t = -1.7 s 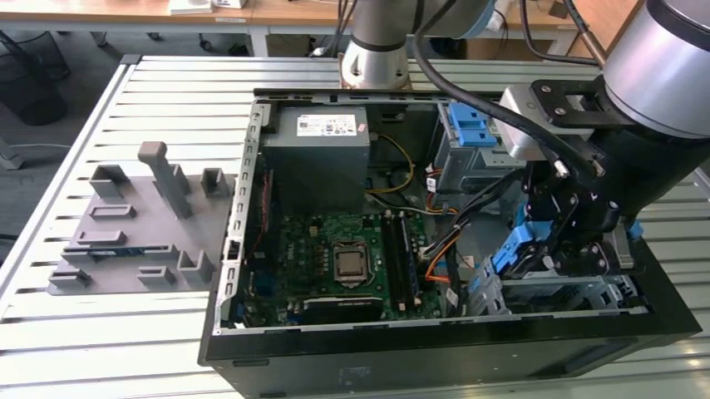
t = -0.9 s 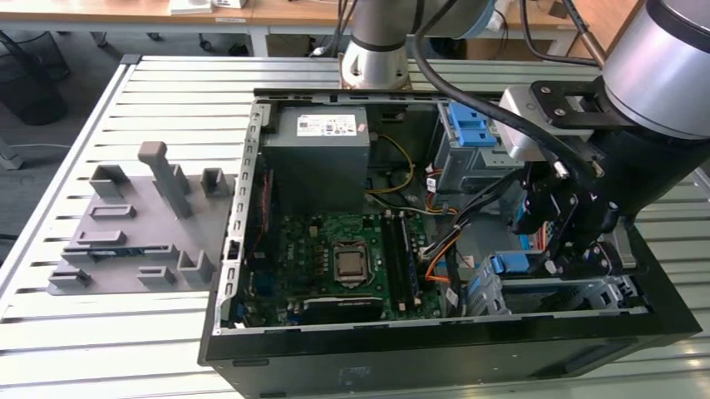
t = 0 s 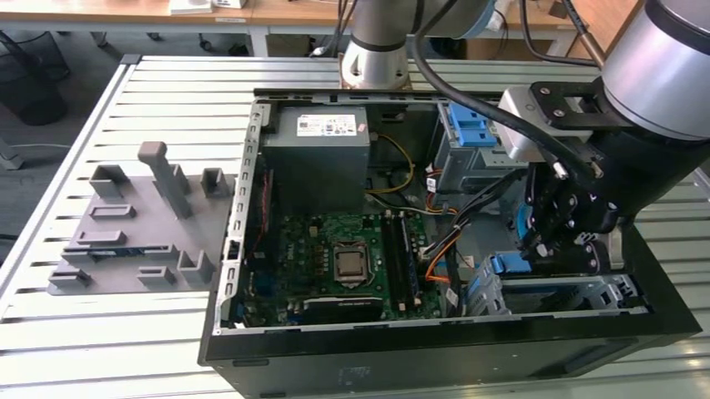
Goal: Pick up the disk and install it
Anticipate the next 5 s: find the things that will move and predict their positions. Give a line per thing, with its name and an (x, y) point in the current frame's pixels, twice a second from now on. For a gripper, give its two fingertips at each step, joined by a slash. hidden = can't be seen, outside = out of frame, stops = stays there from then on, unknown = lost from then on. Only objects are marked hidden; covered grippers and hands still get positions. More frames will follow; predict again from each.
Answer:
gripper: (529, 247)/(533, 258) (531, 252)/(531, 253) (531, 253)/(531, 253) (531, 253)/(531, 253) (532, 253)/(532, 253) (545, 252)/(546, 253) (560, 252)/(560, 252) (564, 250)/(564, 251) (568, 246)/(568, 247) (574, 244)/(574, 245) (580, 240)/(580, 241)

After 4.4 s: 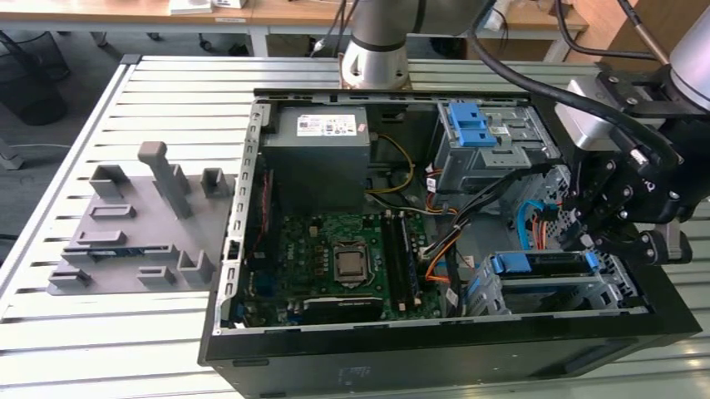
gripper: (572, 245)/(572, 245) (579, 241)/(579, 242) (583, 235)/(583, 236) (585, 228)/(585, 228) (585, 222)/(585, 222) (580, 213)/(581, 213) (578, 204)/(578, 204) (575, 198)/(576, 199) (575, 198)/(576, 199) (573, 195)/(576, 200) (571, 192)/(575, 198)

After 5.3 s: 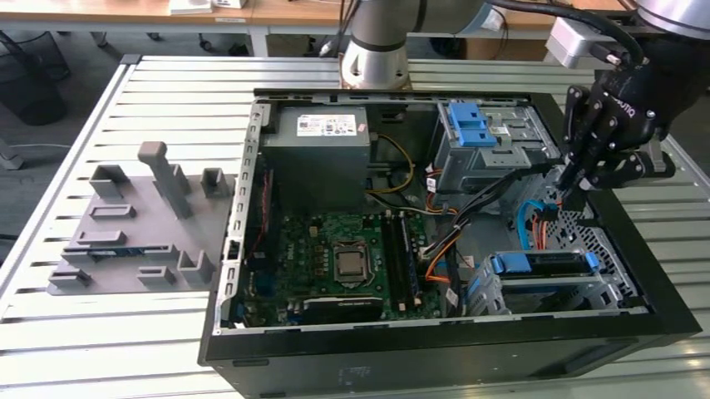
gripper: (568, 187)/(574, 197) (567, 187)/(575, 200) (565, 188)/(575, 202) (565, 188)/(575, 202) (565, 190)/(575, 204) (566, 194)/(577, 208) (568, 197)/(578, 211) (571, 202)/(576, 209) stops

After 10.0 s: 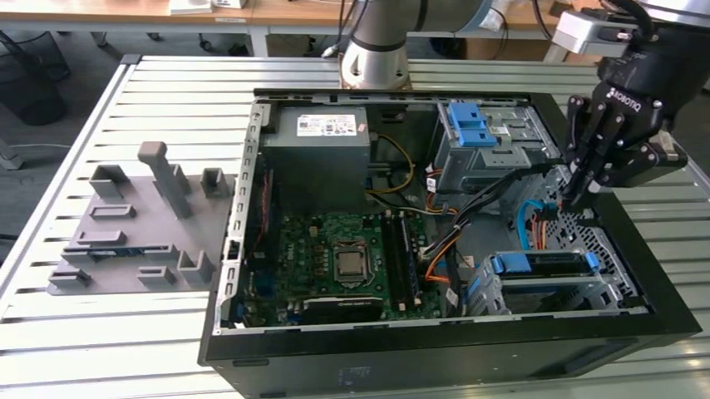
gripper: (575, 197)/(583, 206) (575, 193)/(582, 202) (571, 194)/(579, 202) (570, 196)/(577, 204) (569, 199)/(576, 206) (570, 201)/(574, 205) (570, 202)/(574, 206) (571, 206)/(574, 210) (567, 207)/(570, 211) (568, 212)/(571, 216) (571, 218)/(574, 223)

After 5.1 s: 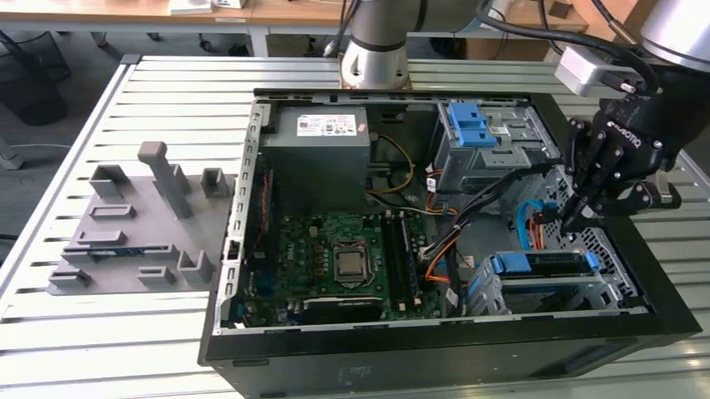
gripper: (572, 220)/(575, 225) (572, 223)/(575, 227) (572, 225)/(575, 230) (574, 233)/(577, 238) (573, 235)/(576, 240) (574, 239)/(577, 245) (571, 240)/(574, 245) (568, 240)/(570, 246) stops

